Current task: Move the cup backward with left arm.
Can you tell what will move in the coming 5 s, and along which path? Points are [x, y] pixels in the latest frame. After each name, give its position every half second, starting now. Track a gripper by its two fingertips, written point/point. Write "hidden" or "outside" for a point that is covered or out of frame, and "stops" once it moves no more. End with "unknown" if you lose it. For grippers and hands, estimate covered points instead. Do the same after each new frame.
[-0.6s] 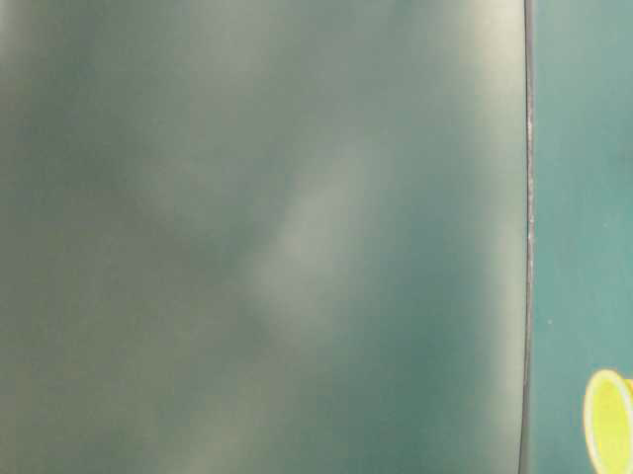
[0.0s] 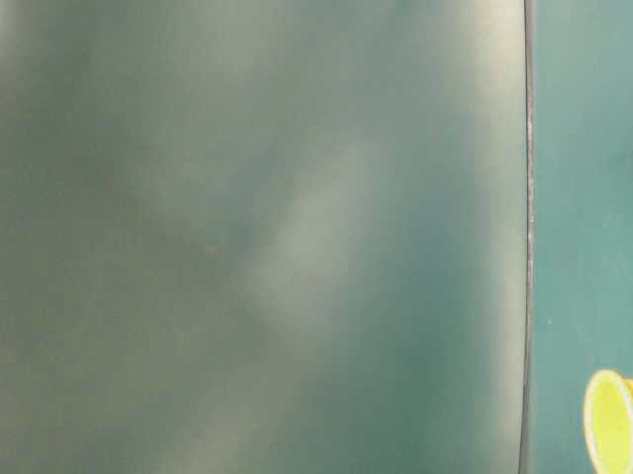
orange-yellow plastic cup: [613, 423] [613, 423] [613, 423] [613, 423] [613, 423] [613, 423] [613, 423] [613, 421] [607, 407] [590, 388] [557, 372]
black robot gripper: outside outside outside outside outside [615, 446]/[631, 472] [619, 428]/[631, 453] [622, 411]/[631, 434] [614, 391]/[631, 412] [595, 370]/[625, 376] [564, 351]/[590, 341]

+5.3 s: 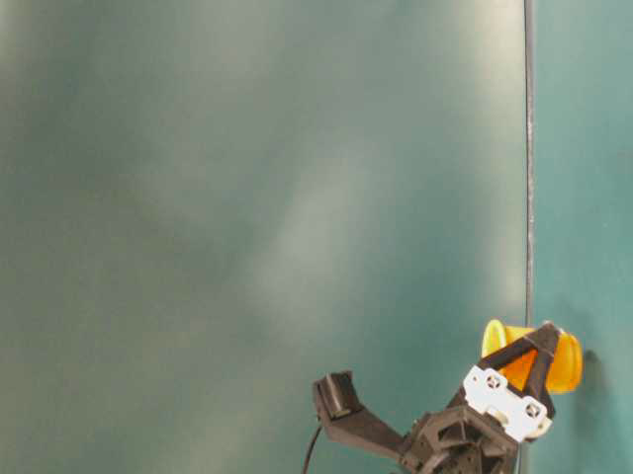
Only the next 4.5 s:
orange-yellow plastic cup: [532, 357] [515, 369] [502, 374] [500, 373] [500, 373] [500, 373] [499, 373] [497, 372] stops
black robot gripper: [542, 336]/[556, 327] [521, 344]/[534, 338] [507, 348]/[519, 344] [505, 347]/[516, 343] [505, 347]/[516, 343] [505, 347]/[516, 343] [505, 346]/[516, 343] [504, 345]/[514, 342] stops

